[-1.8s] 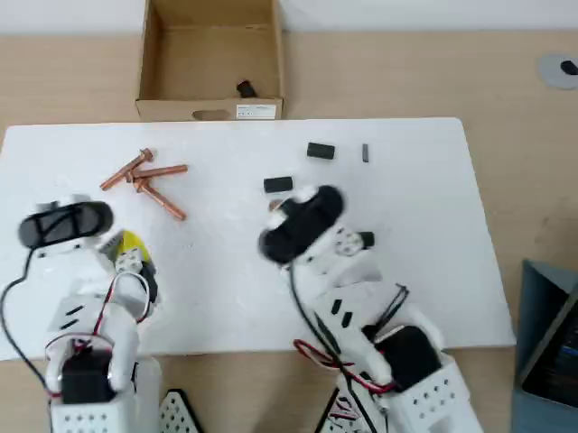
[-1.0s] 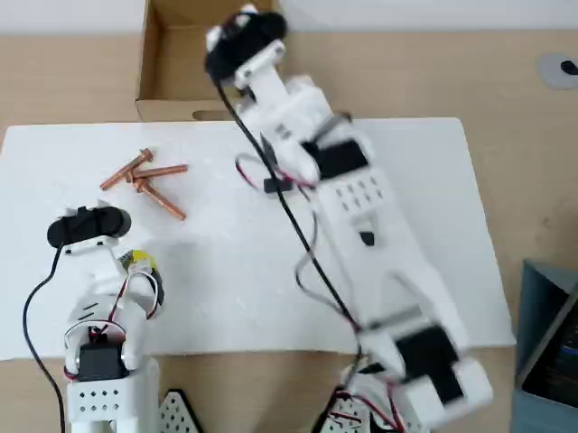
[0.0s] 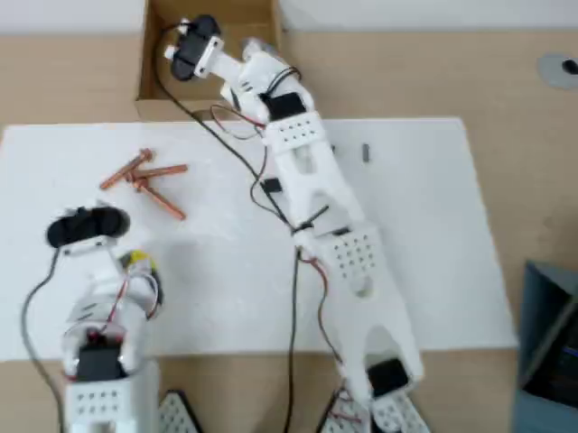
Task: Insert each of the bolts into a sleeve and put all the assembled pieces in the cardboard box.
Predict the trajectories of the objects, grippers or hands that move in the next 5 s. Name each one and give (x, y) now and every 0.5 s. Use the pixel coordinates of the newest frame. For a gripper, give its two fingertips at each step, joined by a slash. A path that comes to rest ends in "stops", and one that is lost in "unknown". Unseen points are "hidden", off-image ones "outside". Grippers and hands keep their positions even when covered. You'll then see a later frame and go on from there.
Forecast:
right gripper: (235, 87)/(256, 71) (245, 90)/(265, 74) (256, 93)/(275, 77) (266, 97)/(284, 79) (283, 157)/(290, 134) (283, 194)/(285, 168) (277, 197)/(277, 170) (278, 197)/(276, 173) (278, 194)/(276, 178) (281, 180)/(285, 165) (285, 167)/(294, 151)

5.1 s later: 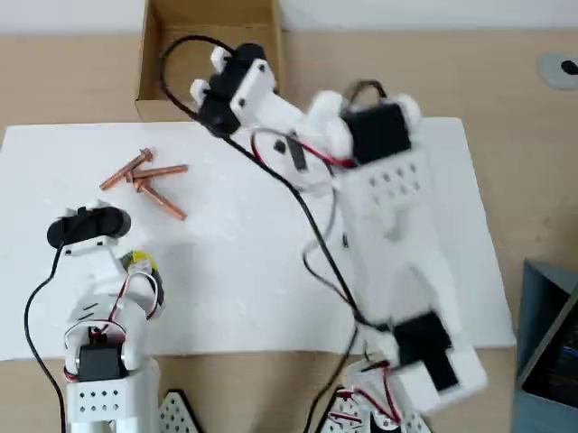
copper bolt: (160, 198) (160, 198) (160, 198) (160, 198) (160, 198) (160, 198) (160, 198) (160, 198) (162, 198) (161, 199) (160, 180)
left gripper: (131, 252)/(136, 251) (131, 256)/(136, 255) (130, 261)/(136, 260) (123, 256)/(128, 255) (111, 245)/(116, 243) (118, 211)/(124, 208) (130, 198)/(140, 194) (136, 195)/(150, 186) (136, 197)/(154, 183) (141, 194)/(150, 185) (143, 169)/(151, 162)
right gripper: (285, 164)/(296, 149) (314, 193)/(327, 182) (342, 222)/(359, 214) (372, 243)/(391, 238) (404, 259)/(423, 257) (420, 261)/(439, 260) stops

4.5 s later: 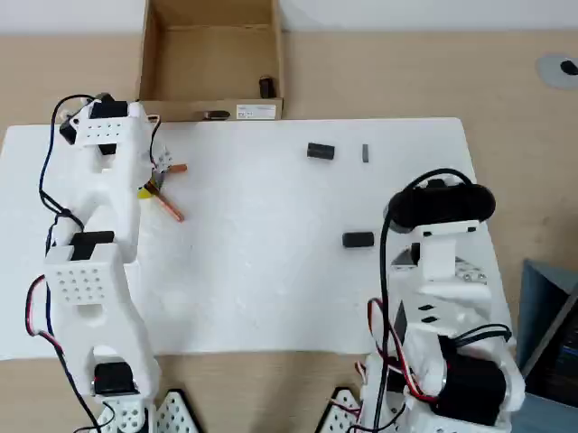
copper bolt: (161, 199) (160, 180) (149, 185) (143, 207) (149, 216) (174, 218) (198, 220) (223, 230) (236, 239) (248, 250) (247, 252)
copper bolt: (156, 172) (157, 176) (160, 186) (162, 191) stops
left gripper: (141, 194)/(150, 185) (143, 169)/(151, 162) (135, 167)/(145, 162) (134, 192)/(143, 187) (143, 207)/(152, 202) (161, 206)/(172, 199) (178, 206)/(193, 197) (203, 214)/(218, 205) (221, 227)/(236, 220) (235, 243)/(258, 239) (229, 241)/(272, 239)
right gripper: (421, 262)/(440, 261) (421, 262)/(440, 261) (420, 255)/(439, 254) (398, 246)/(416, 243) (360, 243)/(378, 236) (312, 256)/(328, 245) (263, 269)/(278, 254) (252, 269)/(266, 253) stops

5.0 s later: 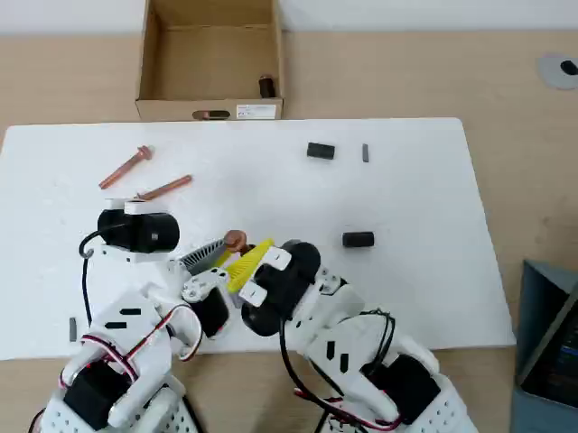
black sleeve: (256, 259) (257, 259) (263, 243) (278, 202) (268, 107) hidden hidden hidden hidden (232, 97) (232, 97)
copper bolt: (247, 252) (253, 257) (263, 243) (278, 198) (268, 100) hidden hidden hidden hidden (237, 100) (237, 100)
left gripper: (229, 241)/(272, 239) (214, 227)/(233, 226) (186, 222)/(192, 221) (141, 231)/(147, 230) (124, 238)/(129, 237) stops
right gripper: (251, 269)/(266, 253) (251, 269)/(266, 253) (257, 252)/(272, 238) (271, 210)/(288, 199) (261, 113)/(279, 104) (242, 58)/(258, 49) (234, 68)/(253, 56) (234, 74)/(257, 59) (245, 77)/(268, 60) (272, 102)/(289, 84) (301, 134)/(313, 114)

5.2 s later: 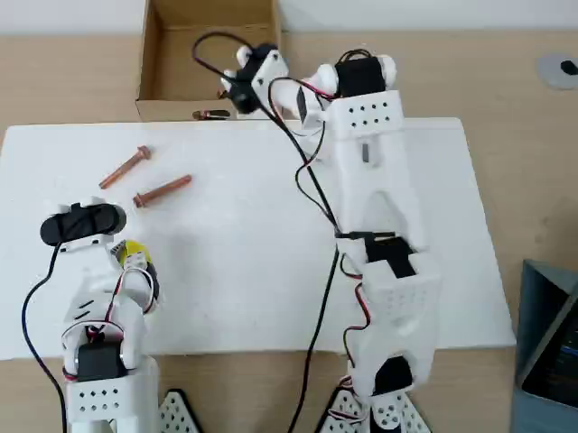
left gripper: (125, 241)/(130, 240) (125, 241)/(130, 240) (125, 241)/(130, 240) (125, 241)/(130, 240) (125, 241)/(130, 240) (125, 241)/(130, 240) (125, 241)/(130, 240) (124, 246)/(129, 245) (113, 236)/(127, 233) (105, 203)/(128, 200) (99, 173)/(124, 174)
right gripper: (312, 147)/(322, 126) (318, 165)/(323, 141) (318, 165)/(323, 140) (318, 163)/(322, 141) (319, 160)/(322, 142) (321, 155)/(326, 140) (326, 150)/(335, 135) (358, 174)/(372, 164) (398, 197)/(416, 193) (420, 214)/(439, 212) (425, 221)/(444, 219)

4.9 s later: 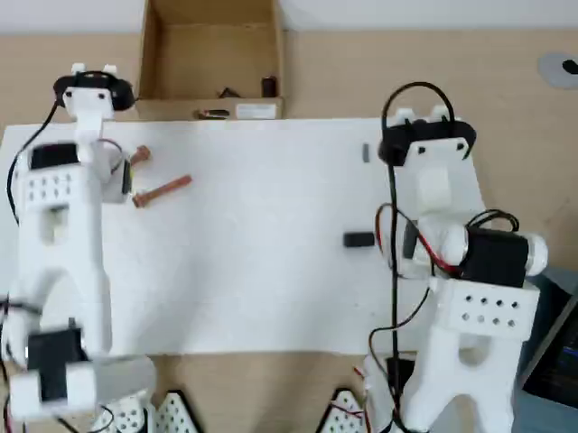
copper bolt: (126, 167) (126, 167) (126, 167) (126, 167) hidden hidden hidden hidden (113, 173) (114, 173) hidden
left gripper: (101, 179)/(126, 179) (91, 149)/(116, 154) (106, 149)/(129, 157) (125, 147)/(147, 159) (129, 146)/(149, 158) (132, 147)/(150, 159) (137, 150)/(148, 160) (125, 158)/(134, 167) (115, 163)/(124, 172) (117, 161)/(126, 169) (116, 151)/(126, 156)
right gripper: (424, 221)/(443, 219) (425, 222)/(444, 220) (418, 232)/(437, 231) (416, 235)/(435, 234) (416, 235)/(435, 234) (416, 235)/(435, 234) (416, 235)/(435, 234) (416, 235)/(435, 234) (416, 235)/(435, 234) (416, 235)/(435, 234) (422, 226)/(441, 225)

